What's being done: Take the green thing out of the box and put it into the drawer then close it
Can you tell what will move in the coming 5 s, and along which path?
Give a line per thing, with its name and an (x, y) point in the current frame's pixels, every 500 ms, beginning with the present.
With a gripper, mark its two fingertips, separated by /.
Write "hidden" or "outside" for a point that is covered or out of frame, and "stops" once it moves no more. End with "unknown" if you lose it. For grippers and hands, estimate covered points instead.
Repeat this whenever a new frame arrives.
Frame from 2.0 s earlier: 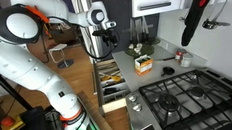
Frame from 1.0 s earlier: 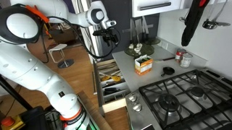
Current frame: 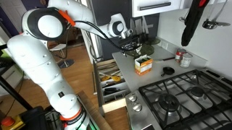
gripper: (136, 53)/(127, 57) (137, 53)/(128, 57) (145, 52)/(136, 58) (144, 54)/(137, 59) (144, 55)/(137, 61) (143, 59)/(137, 64) (145, 58)/(139, 63) (145, 58)/(140, 63) (143, 61)/(142, 62) (143, 61)/(143, 61) (145, 55)/(145, 55)

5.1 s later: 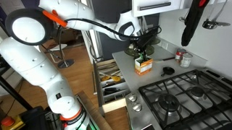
green and black packet: (142, 57) (135, 58) (128, 59) (124, 59) (127, 61) (128, 65) (129, 68) stops
gripper: (145, 55)/(145, 55) (139, 52)/(139, 52) (126, 55)/(125, 55) (125, 58)/(124, 58) (127, 59)/(127, 59) (129, 62)/(129, 62) (130, 63)/(126, 65) (131, 61)/(124, 66) (131, 61)/(124, 66) (130, 65)/(125, 68) (130, 66)/(130, 67)

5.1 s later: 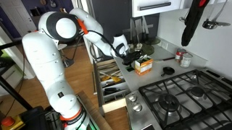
green and black packet: (130, 69) (130, 69) (129, 70) (126, 71) (124, 72) (124, 73) (123, 73) (123, 73) (121, 75) (118, 83) (118, 83)
gripper: (131, 67)/(131, 67) (133, 67)/(133, 67) (133, 68)/(133, 68) (129, 70)/(129, 70) (124, 72)/(124, 72) (121, 71)/(121, 71) (126, 71)/(126, 71) (127, 72)/(127, 72) (123, 73)/(123, 73) (118, 76)/(118, 76) (121, 72)/(119, 73)

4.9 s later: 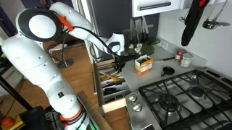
gripper: (121, 72)/(119, 73) (121, 72)/(119, 73) (119, 71)/(112, 72) (112, 70)/(102, 70) (112, 70)/(102, 70) (108, 71)/(99, 70) (105, 71)/(96, 71) (100, 71)/(91, 72) (97, 75)/(88, 76) (95, 72)/(87, 74) (96, 72)/(89, 74)

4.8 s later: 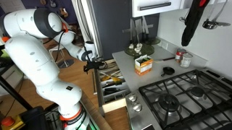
grey utensil drawer: (111, 84) (111, 84) (111, 84) (113, 84) (115, 83) (118, 82) (121, 82) (124, 81) (126, 80) (128, 80) (130, 80)
gripper: (96, 72)/(88, 74) (98, 72)/(90, 74) (102, 71)/(95, 74) (103, 70)/(96, 74) (105, 69)/(98, 73) (109, 67)/(103, 71) (113, 66)/(107, 70) (114, 66)/(108, 71) (116, 66)/(110, 70) (118, 66)/(112, 70) (119, 65)/(113, 70)

